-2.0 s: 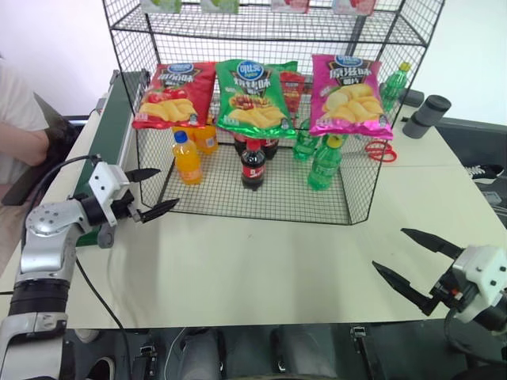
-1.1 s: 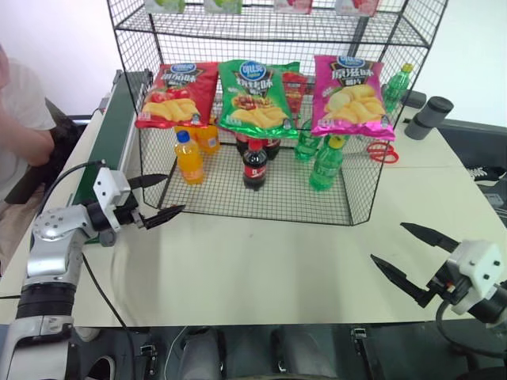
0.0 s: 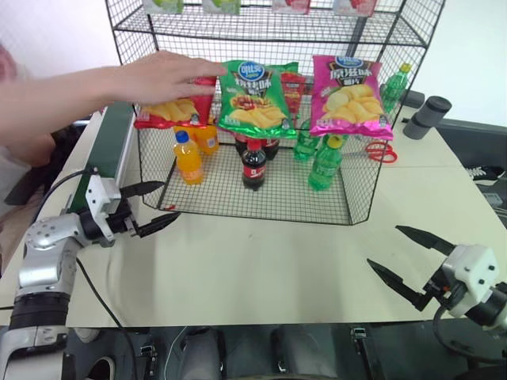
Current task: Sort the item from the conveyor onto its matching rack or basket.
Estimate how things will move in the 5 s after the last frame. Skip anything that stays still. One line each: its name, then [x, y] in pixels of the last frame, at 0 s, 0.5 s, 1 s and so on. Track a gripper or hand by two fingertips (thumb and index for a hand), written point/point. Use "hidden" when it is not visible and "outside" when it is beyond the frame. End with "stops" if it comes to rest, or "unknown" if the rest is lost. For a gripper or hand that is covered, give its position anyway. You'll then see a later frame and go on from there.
green chip bag: [253, 99] [207, 104] [32, 63] [24, 101] [90, 33] [114, 61] [116, 89] [113, 116] [109, 130] [101, 145] [95, 163]
left gripper: [165, 183]/[181, 212] [167, 185]/[183, 214] [166, 185]/[182, 214] [164, 187]/[181, 215] [160, 184]/[179, 212] [144, 186]/[167, 216] [127, 191]/[154, 223] [98, 202]/[132, 234] [56, 218]/[86, 246] [44, 215]/[71, 244] [48, 217]/[74, 244]
right gripper: [394, 226]/[366, 258] [393, 226]/[365, 258] [391, 224]/[363, 256] [384, 222]/[357, 253] [373, 222]/[349, 255] [353, 216]/[332, 250] [327, 209]/[309, 244] [300, 201]/[287, 237] [288, 204]/[278, 241] [272, 210]/[261, 247] [269, 209]/[259, 249]
hand on the right: [212, 77]/[227, 70] [181, 58]/[195, 62] outside outside [57, 17]/[75, 17] [75, 71]/[85, 67] [62, 119]/[69, 121] [50, 160]/[55, 167] [52, 163]/[58, 169] stops
hand on the left: outside [3, 57]/[1, 41] outside [19, 84]/[30, 78] [6, 65]/[16, 60] outside outside outside outside outside outside

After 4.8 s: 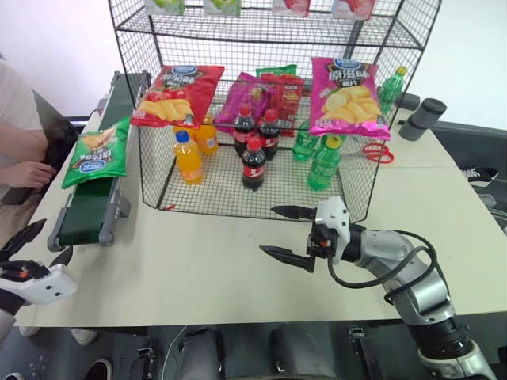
green chip bag: [97, 154] [90, 177] [82, 199] [78, 216] [74, 212] [133, 218] [210, 208] [250, 196] [269, 194] [272, 200] [282, 200]
left gripper: [47, 218]/[73, 245] [49, 214]/[76, 242] [55, 212]/[80, 241] [63, 212]/[81, 240] [69, 218]/[75, 227] [124, 217]/[126, 222] [190, 194]/[189, 199] [224, 176]/[220, 181] [240, 169]/[236, 174] [242, 170]/[238, 175] [227, 175]/[228, 184]
right gripper: [270, 209]/[259, 246] [268, 210]/[258, 253] [268, 211]/[260, 255] [269, 211]/[260, 254] [274, 208]/[264, 250] [292, 210]/[282, 249] [320, 219]/[311, 251] [325, 211]/[322, 238] [322, 210]/[312, 236] [303, 219]/[293, 232] [300, 214]/[296, 218]

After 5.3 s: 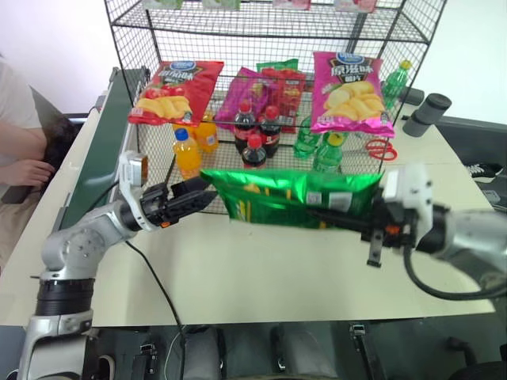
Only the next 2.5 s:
green chip bag: [292, 197] [279, 101] [292, 79] [288, 81] [281, 85] [268, 83]
left gripper: [211, 179]/[219, 192] [201, 142]/[223, 164] [193, 142]/[223, 165] [189, 146]/[222, 167] stops
right gripper: [307, 204]/[305, 210] [318, 105]/[314, 112] [307, 82]/[305, 89] [301, 86]/[298, 92] [288, 94]/[286, 99] [281, 74]/[279, 81]

